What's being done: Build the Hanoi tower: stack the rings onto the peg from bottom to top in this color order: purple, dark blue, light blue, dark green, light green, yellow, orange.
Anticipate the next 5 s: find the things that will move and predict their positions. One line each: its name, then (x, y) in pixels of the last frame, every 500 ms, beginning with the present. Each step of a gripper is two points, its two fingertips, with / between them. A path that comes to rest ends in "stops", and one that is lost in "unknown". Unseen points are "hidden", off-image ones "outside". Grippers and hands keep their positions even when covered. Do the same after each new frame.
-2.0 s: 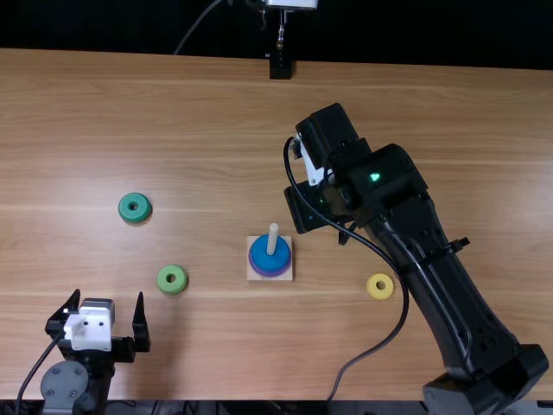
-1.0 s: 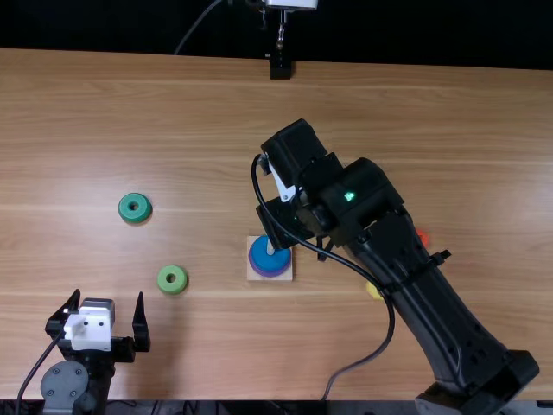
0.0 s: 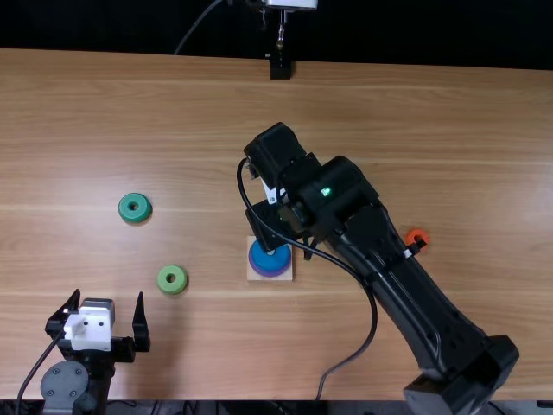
robot's right gripper: (254, 228)/(289, 210) (251, 230)/(285, 212) (249, 231)/(283, 213) (240, 227)/(285, 203) (236, 156)/(292, 135) (359, 157)/(420, 155) (410, 214)/(471, 218) (406, 268)/(467, 266) (405, 276)/(464, 275) (402, 282)/(459, 282) (401, 285)/(458, 285)

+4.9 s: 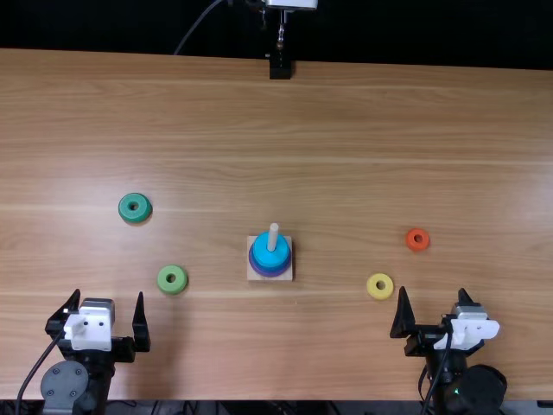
robot's left gripper: (82, 295)/(141, 297) (82, 295)/(141, 297) (82, 295)/(141, 297) (77, 297)/(136, 298) (50, 268)/(116, 266) (62, 233)/(124, 232) (75, 220)/(132, 219) (97, 213)/(148, 214) (110, 209)/(160, 211) stops

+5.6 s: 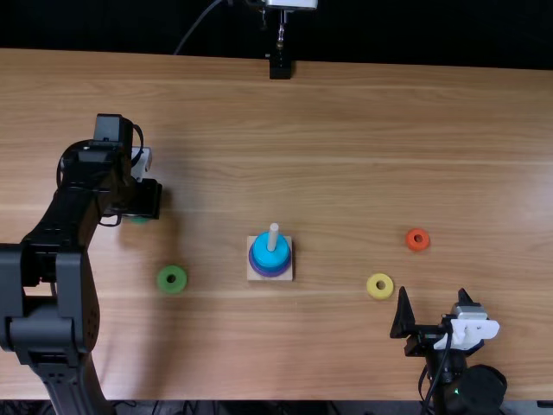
dark green ring: (137, 207) (139, 198) hidden hidden hidden hidden hidden hidden hidden hidden (271, 246)
robot's left gripper: (122, 210)/(153, 211) (123, 200)/(156, 203) (170, 208)/(203, 216) (222, 219)/(256, 233) (243, 223)/(277, 239) (256, 220)/(289, 235) (256, 220)/(289, 236) (253, 227)/(286, 242) (250, 229)/(287, 246) (247, 203)/(293, 223) (175, 165)/(230, 177)

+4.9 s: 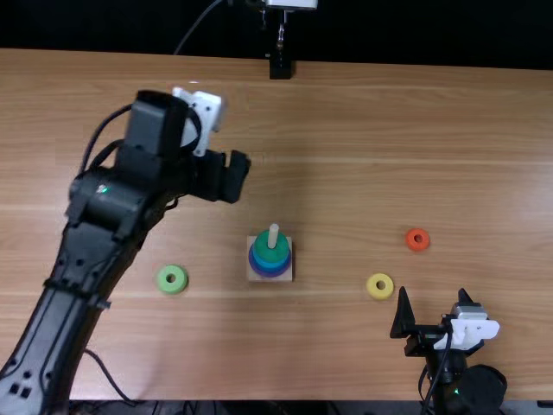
robot's left gripper: (196, 153)/(250, 167) (145, 215)/(199, 226) (139, 269)/(190, 285) (137, 280)/(186, 296) (142, 281)/(189, 298) (149, 273)/(195, 290) (150, 274)/(195, 291) (159, 277)/(185, 287) (150, 250)/(178, 261) (140, 223)/(172, 235) (192, 213)/(223, 226)

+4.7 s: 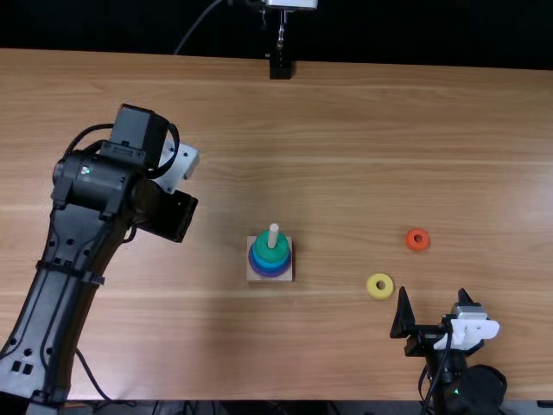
robot's left gripper: (152, 214)/(184, 226) (205, 211)/(235, 225) (241, 215)/(271, 230) (254, 217)/(283, 233) (258, 217)/(287, 233) (257, 219)/(286, 235) (256, 221)/(289, 240) (248, 222)/(293, 247) (218, 166)/(270, 187) (121, 171)/(181, 179) (86, 199)/(149, 205)

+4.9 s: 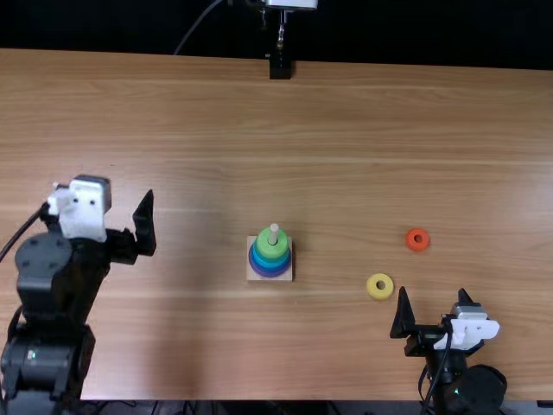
robot's left gripper: (88, 188)/(151, 195) (92, 261)/(151, 268) (88, 280)/(145, 283) (84, 287)/(142, 288) (85, 294)/(143, 295) stops
robot's right gripper: (401, 285)/(458, 285) (401, 285)/(458, 285) (401, 285)/(458, 285) (401, 285)/(458, 285) (401, 285)/(458, 285) (401, 285)/(458, 285) (401, 285)/(458, 285) (405, 283)/(463, 284) (442, 239)/(510, 243) (395, 251)/(451, 255) (366, 262)/(417, 270)

